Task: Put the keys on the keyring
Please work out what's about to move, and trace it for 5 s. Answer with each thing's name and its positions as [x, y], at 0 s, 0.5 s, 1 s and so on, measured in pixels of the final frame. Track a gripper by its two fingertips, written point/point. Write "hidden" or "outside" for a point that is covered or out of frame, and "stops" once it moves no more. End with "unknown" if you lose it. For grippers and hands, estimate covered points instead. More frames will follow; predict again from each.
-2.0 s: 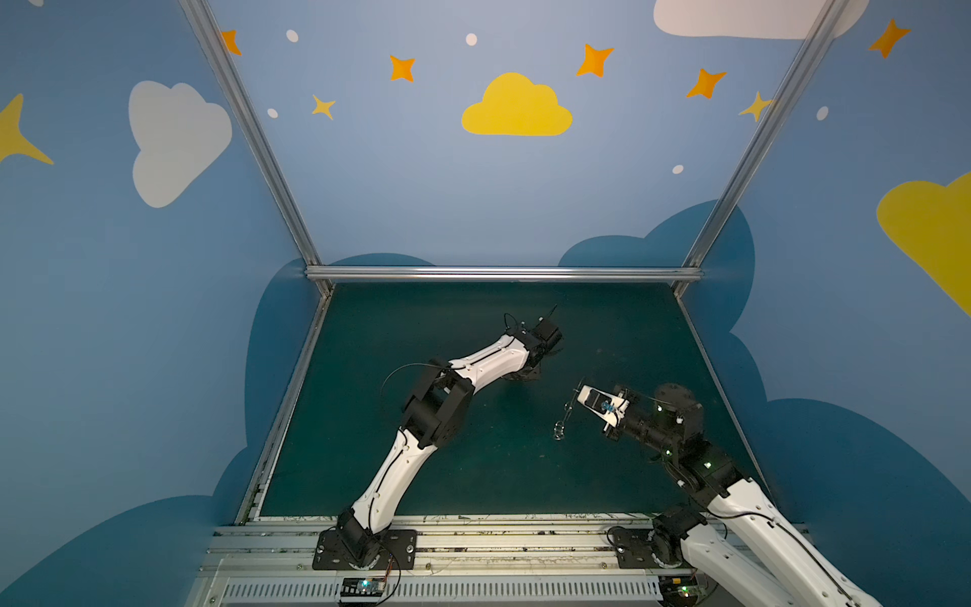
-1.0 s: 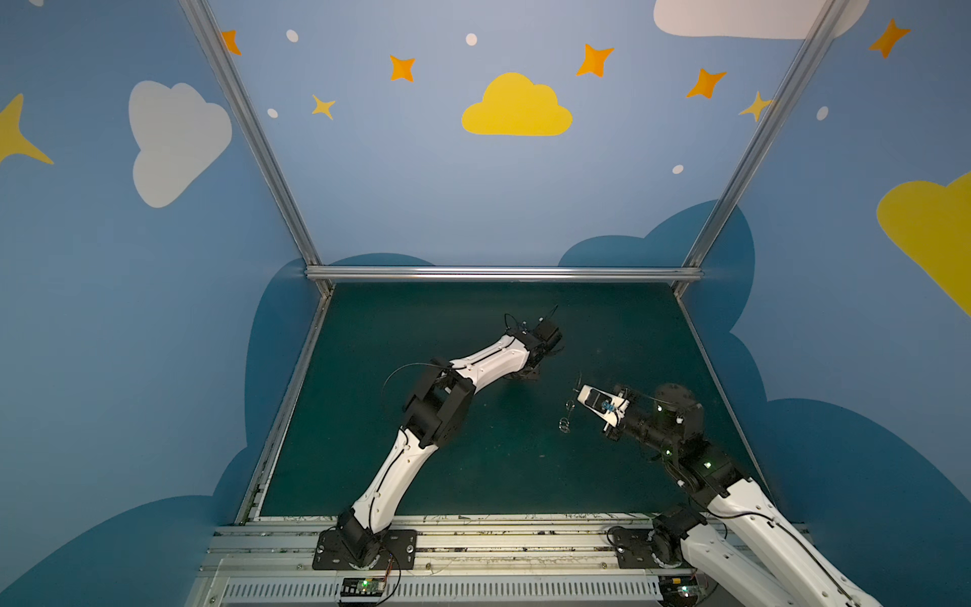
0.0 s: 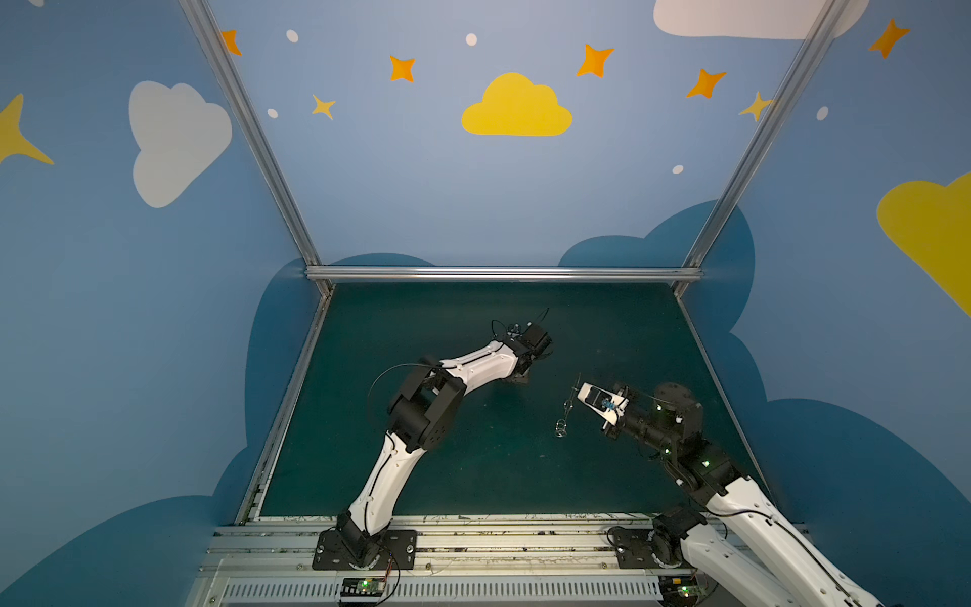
left gripper: [537, 352]/[549, 357] [540, 349]/[551, 354] [541, 349]/[552, 353] [540, 348]/[551, 352] [542, 348]/[552, 352] [529, 349]/[540, 353] [518, 360]/[529, 366] stops

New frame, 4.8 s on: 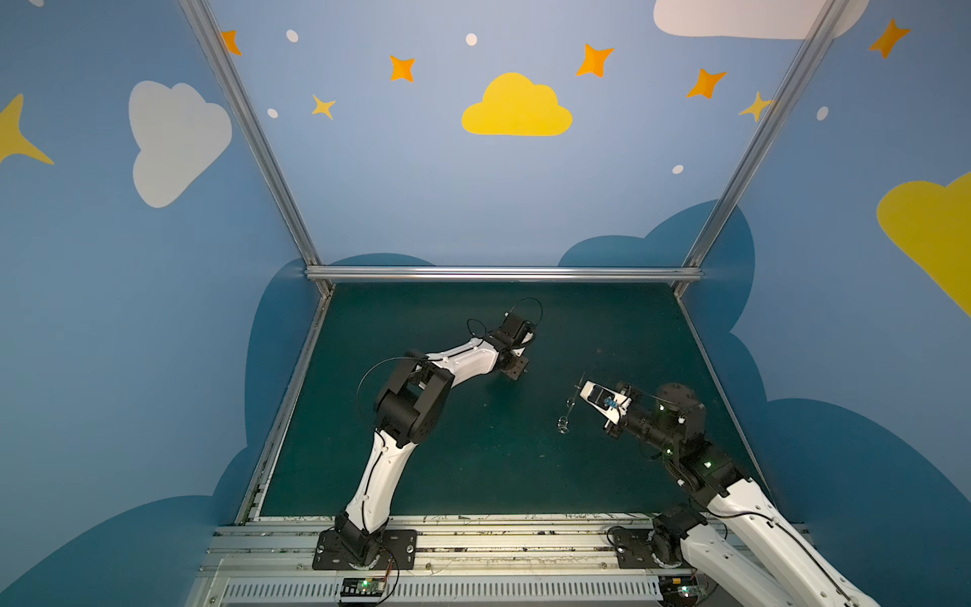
metal keyring with dangling rings: [572, 402] [572, 401] [571, 401] [570, 402] [570, 403] [570, 404] [564, 400] [555, 395] stops
left gripper: [520, 364]/[526, 369] [522, 366]/[525, 369] [522, 366]/[525, 369] [521, 366]/[524, 369] [518, 366]/[521, 369] [515, 366]/[518, 369] [524, 370]/[526, 374] [536, 375]/[536, 380] [543, 380]/[543, 385] stops
right gripper: [577, 388]/[580, 384] [577, 388]/[580, 384] [576, 388]/[579, 384] [575, 389]/[578, 384] [574, 389]/[577, 385] [574, 390]/[577, 385] [566, 388]/[569, 383] [557, 385]/[559, 380] stops

